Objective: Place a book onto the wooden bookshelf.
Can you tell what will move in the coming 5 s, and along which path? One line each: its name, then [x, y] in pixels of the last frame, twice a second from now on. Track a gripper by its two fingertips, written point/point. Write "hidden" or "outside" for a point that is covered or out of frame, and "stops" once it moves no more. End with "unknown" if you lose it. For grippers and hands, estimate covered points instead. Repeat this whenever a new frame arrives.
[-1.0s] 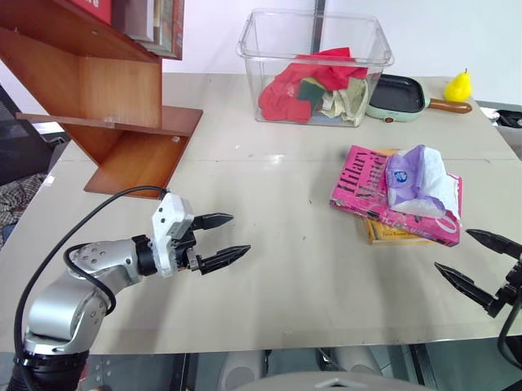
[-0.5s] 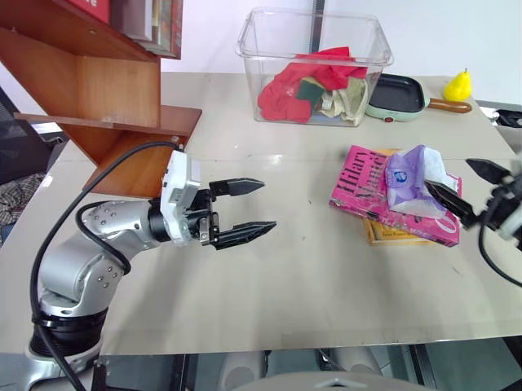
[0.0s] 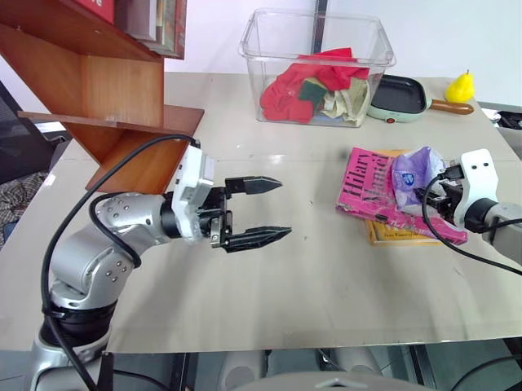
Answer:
purple and white tissue pack: [423, 182] [519, 214] [520, 256] [520, 256] [520, 261] [520, 261] [520, 257] [519, 256] [519, 253] [517, 245] [517, 244]
pink hardcover book: [404, 195] [406, 197] [400, 193] [403, 195] [400, 194] [368, 191] [366, 191] [366, 191] [363, 181] [344, 159] [305, 108]
left gripper: [283, 184]/[292, 230] [321, 175]/[325, 226] [321, 189]/[321, 235] [294, 198]/[300, 239] [299, 208]/[309, 259] [281, 212]/[294, 257] [317, 220]/[313, 232] [351, 205]/[338, 224] [351, 184]/[342, 203] [324, 164]/[319, 178] [280, 116]/[280, 129]
right gripper: [414, 191]/[431, 177] outside [489, 228]/[493, 227] [491, 205]/[502, 203] [458, 211]/[462, 202] [425, 209]/[429, 200] [441, 241]/[468, 212] [431, 276]/[461, 236] [423, 280]/[457, 242] [413, 270]/[449, 231] [400, 253]/[435, 213]

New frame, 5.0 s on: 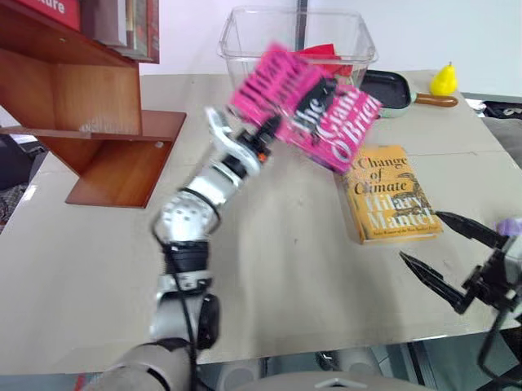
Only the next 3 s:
purple and white tissue pack: [517, 244] [520, 261] hidden hidden hidden hidden [518, 259]
pink hardcover book: [305, 108] [263, 75] [155, 75] [107, 92] [89, 107] [86, 112] [84, 118]
left gripper: [280, 116]/[280, 129] [245, 86]/[233, 84] [130, 86]/[126, 65] [87, 100]/[86, 81] [105, 126]/[100, 104] [184, 152]/[169, 126] [262, 179]/[239, 149]
right gripper: [400, 253]/[435, 213] [369, 225]/[394, 187] [359, 208]/[377, 168] [354, 196]/[374, 148] [356, 192]/[378, 138] [367, 201]/[388, 151] [377, 209]/[399, 163]

